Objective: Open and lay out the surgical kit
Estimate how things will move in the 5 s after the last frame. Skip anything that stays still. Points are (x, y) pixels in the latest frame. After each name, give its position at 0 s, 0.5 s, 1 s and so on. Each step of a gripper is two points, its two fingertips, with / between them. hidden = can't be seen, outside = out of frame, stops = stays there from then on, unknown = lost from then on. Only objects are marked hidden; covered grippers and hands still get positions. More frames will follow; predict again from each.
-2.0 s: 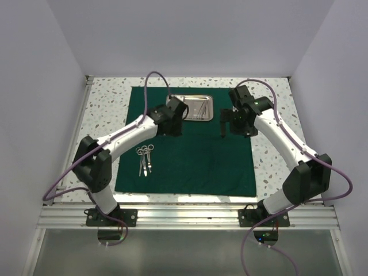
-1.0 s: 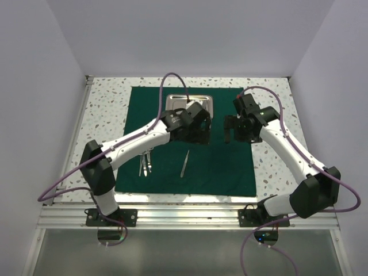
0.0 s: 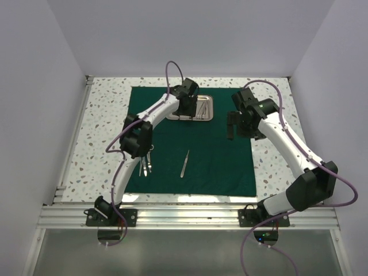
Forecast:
robot's left gripper: (180, 114)/(192, 115) (181, 114)/(190, 115) (185, 113)/(193, 114) (190, 113)/(191, 113) (189, 113)/(189, 113) (183, 109)/(183, 109) (177, 159)/(177, 159) (174, 155)/(187, 158) (183, 112)/(191, 113) (190, 111)/(197, 112) (192, 107)/(198, 108)
robot's right gripper: (233, 139)/(254, 139) (232, 139)/(254, 138) (233, 139)/(255, 138) (234, 140)/(255, 139) (233, 140)/(255, 138) (231, 139)/(253, 138) (230, 143)/(251, 142) (230, 143)/(251, 143) (234, 145)/(255, 145) (237, 148)/(259, 148) (237, 146)/(259, 146)

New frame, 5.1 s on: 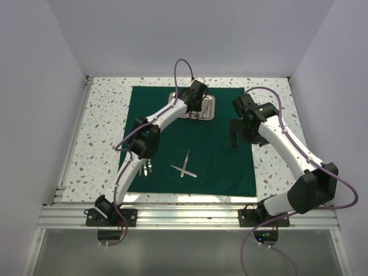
robot's left gripper: (193, 106)/(198, 107) (192, 109)/(192, 109) (186, 116)/(194, 117) (185, 117)/(193, 118) (189, 114)/(197, 114) (192, 112)/(199, 113) (188, 114)/(194, 115) (184, 119)/(189, 120) stops

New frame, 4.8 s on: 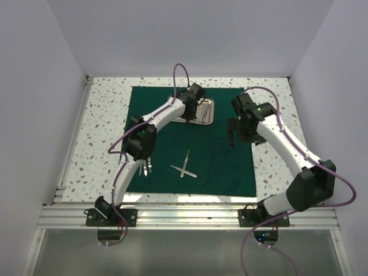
steel tweezers: (208, 113) (208, 113) (208, 113) (208, 113) (208, 113) (208, 113) (208, 112) (213, 112) (231, 144) (226, 165) (223, 168)
robot's left gripper: (188, 118)/(189, 118) (182, 120)/(183, 120) (180, 156)/(181, 156) (171, 151)/(188, 154) (159, 134)/(177, 135) (156, 133)/(172, 135) (154, 133)/(170, 135) (155, 131)/(171, 133) (156, 129)/(172, 131) (159, 129)/(174, 131) (158, 141)/(173, 141)
robot's right gripper: (233, 145)/(255, 144) (232, 144)/(253, 143) (220, 121)/(241, 121) (202, 104)/(220, 107) (206, 114)/(212, 115) (207, 117)/(209, 117) (209, 117)/(209, 117) (214, 105)/(214, 105) (230, 152)/(230, 152) (225, 174)/(225, 174) (214, 162)/(233, 163)

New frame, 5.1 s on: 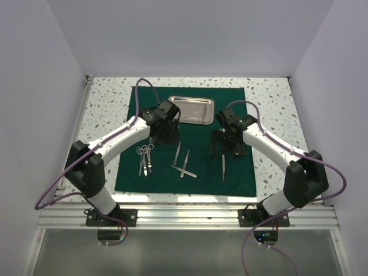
steel scalpel handle: (177, 154) (177, 154) hidden hidden (163, 156) stops
robot's left gripper: (161, 144)/(176, 143) (166, 167)/(182, 161) (174, 175)/(186, 169) (179, 172)/(181, 171) (181, 171)/(182, 171) (191, 155)/(192, 155) (173, 175)/(174, 175) (179, 172)/(180, 172) (183, 163)/(191, 164) (161, 158)/(168, 157) (162, 158)/(168, 157)
robot's right gripper: (214, 157)/(233, 158) (218, 143)/(239, 143) (224, 151)/(245, 150) (224, 151)/(245, 150) (224, 151)/(244, 150) (223, 150)/(243, 149) (226, 149)/(248, 149) (229, 153)/(250, 154) (232, 157)/(253, 157) (234, 158)/(256, 159) (236, 159)/(258, 160)

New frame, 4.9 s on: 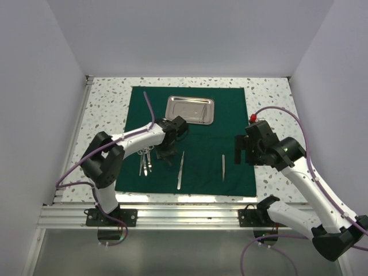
steel scalpel handle: (163, 156) (163, 156) hidden hidden (179, 170) stops
robot's left gripper: (162, 158)/(168, 156) (164, 160)/(168, 159) (165, 160)/(165, 160) (175, 164)/(175, 164) (177, 175)/(186, 176) (180, 156)/(200, 157) (149, 131)/(169, 130) (139, 124)/(158, 123) (141, 125)/(160, 125) (143, 125)/(161, 124) (149, 126)/(167, 126)
robot's right gripper: (236, 159)/(258, 160) (237, 160)/(259, 161) (236, 159)/(257, 159) (233, 157)/(255, 157) (231, 155)/(253, 155) (204, 117)/(223, 117) (200, 110)/(209, 110) (204, 115)/(210, 115) (205, 121)/(207, 121) (207, 120)/(207, 120) (221, 121)/(221, 121)

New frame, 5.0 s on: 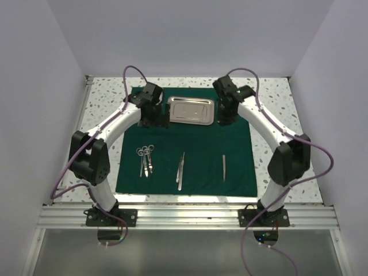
steel tweezers: (203, 113) (203, 113) (203, 113) (203, 113) (203, 113) (203, 113) (202, 113) (211, 122) (221, 151) (220, 168) (221, 168)
robot's left gripper: (150, 126)/(167, 127) (152, 128)/(169, 128) (152, 127)/(169, 127) (152, 126)/(169, 126) (147, 125)/(164, 124) (141, 128)/(158, 127) (139, 128)/(156, 127) (139, 129)/(157, 128) (141, 131)/(159, 129) (142, 131)/(160, 130) (138, 122)/(157, 120)
robot's right gripper: (222, 125)/(222, 125) (227, 174)/(227, 174) (210, 147)/(228, 148) (201, 117)/(213, 116) (199, 113)/(211, 114) (197, 116)/(208, 117) (202, 116)/(202, 116) (214, 113)/(214, 113) (223, 170)/(223, 170) (211, 167)/(227, 169) (218, 120)/(241, 123)

